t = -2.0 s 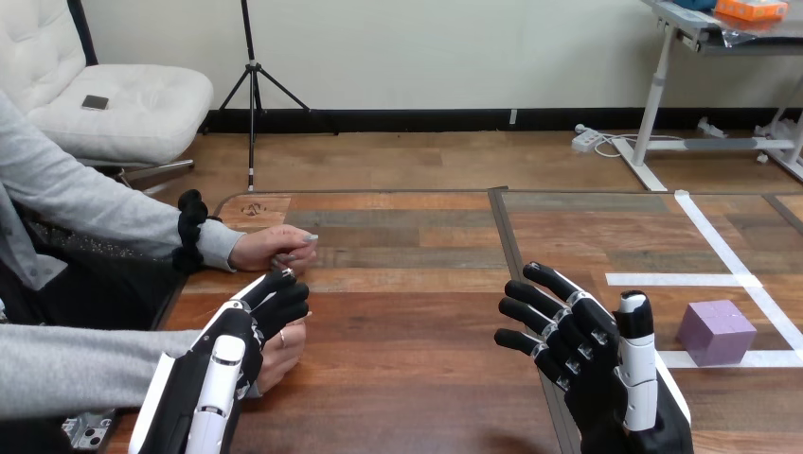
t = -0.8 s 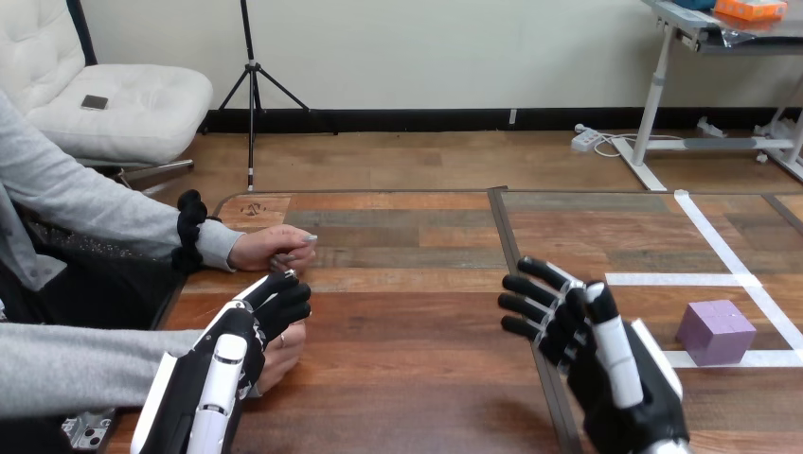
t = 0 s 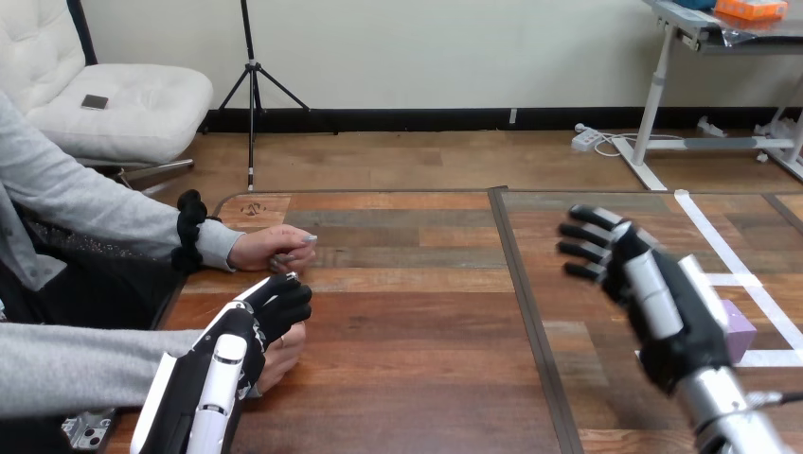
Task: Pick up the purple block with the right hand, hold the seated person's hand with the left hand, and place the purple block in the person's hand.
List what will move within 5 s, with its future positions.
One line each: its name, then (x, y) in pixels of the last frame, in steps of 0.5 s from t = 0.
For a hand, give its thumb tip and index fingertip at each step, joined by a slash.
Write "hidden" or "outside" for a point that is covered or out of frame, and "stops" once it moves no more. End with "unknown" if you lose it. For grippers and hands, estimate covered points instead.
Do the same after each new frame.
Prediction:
right robot hand: (624, 229)/(572, 212) (647, 193)/(618, 178) (663, 175)/(658, 158) (675, 177)/(693, 161) (681, 216)/(727, 196) (682, 253)/(745, 230) (676, 280)/(743, 249) (669, 302)/(735, 258) (661, 323)/(727, 268) (660, 329)/(721, 270) (656, 340)/(709, 280)

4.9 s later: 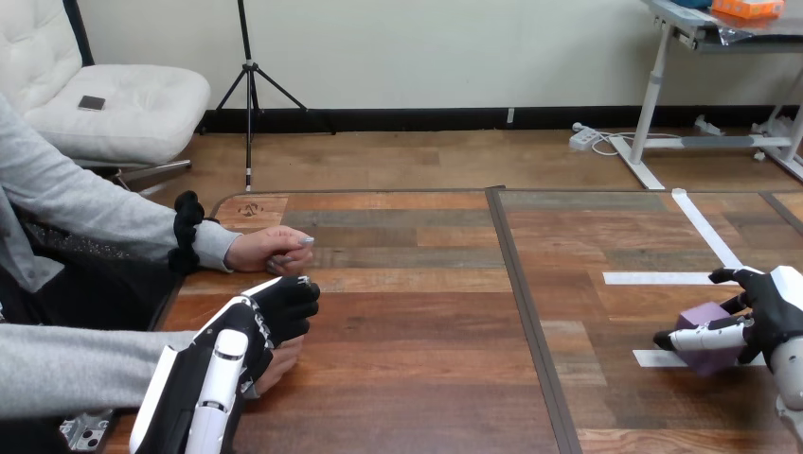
purple block: (709, 339) (704, 339) (700, 341) (696, 344) (691, 345) (683, 339) (674, 323) (660, 293) (647, 275) stops
left robot hand: (240, 305)/(310, 280) (236, 299)/(309, 273) (231, 294)/(306, 268) (226, 293)/(298, 268) (222, 292)/(293, 269) (223, 292)/(296, 271) (223, 292)/(298, 274) (227, 293)/(299, 277) (242, 294)/(303, 282) (252, 296)/(297, 283) (261, 306)/(287, 287)
right robot hand: (656, 339)/(713, 277) (653, 343)/(696, 291) (648, 347)/(683, 302) (642, 350)/(675, 309) (634, 351)/(667, 314) (626, 343)/(660, 307) (616, 325)/(650, 288) (601, 294)/(636, 255) (589, 272)/(625, 234) (595, 251)/(631, 220) (610, 246)/(640, 224)

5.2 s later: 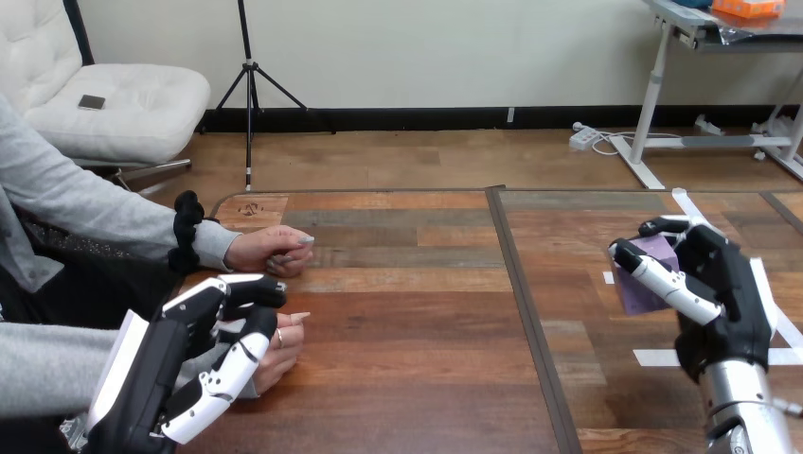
purple block: (646, 275) (638, 279) (631, 282) (632, 284) (632, 285) (626, 285) stops
left robot hand: (266, 312)/(284, 290) (262, 324)/(260, 282) (258, 339)/(239, 276) (256, 368)/(231, 279) (255, 398)/(223, 281) (249, 384)/(218, 264) (244, 378)/(216, 257) (241, 380)/(220, 263) (242, 387)/(230, 276) (242, 402)/(245, 295) (237, 421)/(250, 315)
right robot hand: (615, 248)/(641, 229) (619, 246)/(630, 235) (622, 245)/(621, 240) (623, 245)/(622, 241) (624, 246)/(622, 242) (618, 248)/(617, 243) stops

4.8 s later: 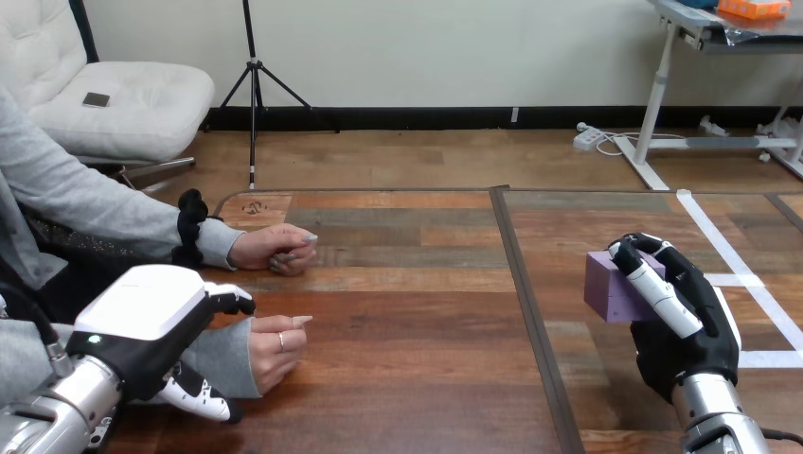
left robot hand: (238, 415)/(251, 310) (235, 426)/(252, 320) (234, 423)/(261, 318) (231, 408)/(252, 314) (221, 396)/(239, 309) (216, 394)/(232, 314) (212, 388)/(224, 319) (212, 383)/(221, 322) (215, 382)/(221, 322) (219, 381)/(222, 322) (224, 390)/(226, 322)
human hand on the right: (310, 319)/(299, 337) (312, 320)/(301, 338) (319, 325)/(306, 344) (330, 333)/(315, 351) (338, 339)/(320, 357) (340, 343)/(322, 359) (343, 346)/(323, 360) (344, 345)/(324, 359) (344, 343)/(325, 358) (344, 340)/(326, 356) (351, 332)/(344, 359)

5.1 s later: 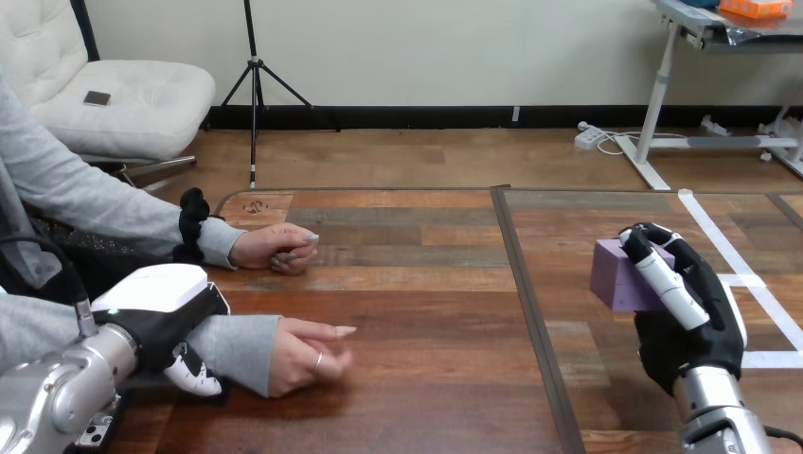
purple block: (630, 275) (617, 275) (604, 275) (571, 273) (548, 276) (529, 280) (511, 284) (486, 296) (467, 317) (451, 339) (440, 347)
left robot hand: (225, 393)/(227, 322) (231, 399)/(234, 320) (241, 390)/(240, 312) (250, 374)/(247, 295) (255, 372)/(252, 291) (261, 371)/(258, 290) (267, 370)/(264, 289) (277, 369)/(274, 286) (287, 366)/(282, 283) (294, 367)/(291, 286) (301, 368)/(298, 288)
right robot hand: (627, 236)/(624, 232) (614, 236)/(613, 232) (597, 237)/(596, 232) (561, 236)/(565, 231) (534, 240)/(547, 229) (512, 246)/(527, 234) (490, 253)/(507, 239) (458, 270)/(477, 251) (435, 294)/(456, 271) (417, 316)/(438, 291) (403, 327)/(425, 301)
human hand on the right: (353, 330)/(349, 360) (358, 312)/(383, 384) (363, 293)/(400, 386) (366, 272)/(414, 367) (373, 266)/(419, 366) (376, 261)/(425, 366) (379, 257)/(430, 366) (390, 256)/(437, 365) (400, 257)/(446, 367) (417, 283)/(447, 388) (425, 303)/(443, 401)

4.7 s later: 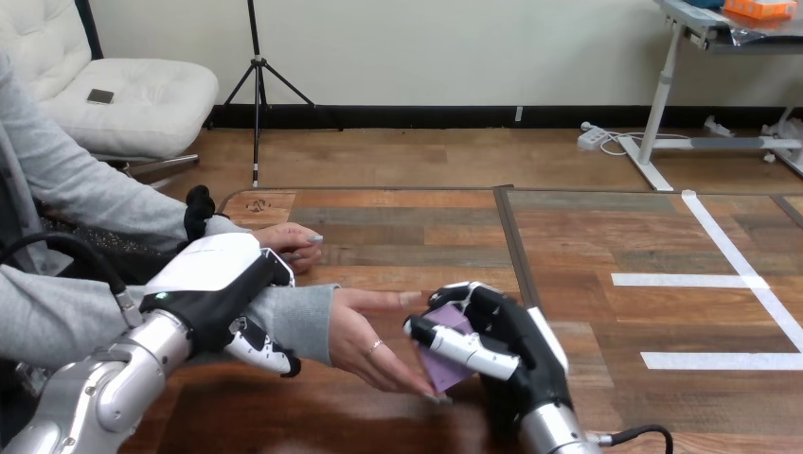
purple block: (445, 347) (437, 347) (430, 346) (427, 341) (424, 336) (422, 332) (422, 330) (420, 329) (432, 293) (436, 242) (432, 202)
left robot hand: (297, 367)/(295, 287) (303, 368)/(300, 288) (308, 368)/(306, 288) (312, 366)/(309, 285) (317, 363)/(313, 283) (320, 361)/(316, 281) (321, 360)/(317, 280) (325, 352)/(326, 271) (350, 327)/(341, 246) (368, 298)/(341, 209) (367, 276)/(332, 188)
right robot hand: (410, 325)/(432, 300) (398, 328)/(420, 301) (388, 329)/(411, 301) (385, 325)/(409, 296) (382, 321)/(406, 290) (381, 316)/(404, 285) (384, 312)/(405, 281) (385, 293)/(399, 253) (409, 251)/(394, 214) (457, 221)/(408, 198) (526, 208)/(452, 201)
human hand on the right: (425, 296)/(447, 399) (425, 308)/(440, 403) (423, 316)/(434, 406) (421, 312)/(433, 402) (418, 307)/(431, 399) (416, 302)/(430, 397) (417, 297)/(428, 398) (409, 296)/(428, 396) (420, 263)/(445, 354) (424, 214)/(455, 304) (411, 176)/(448, 263)

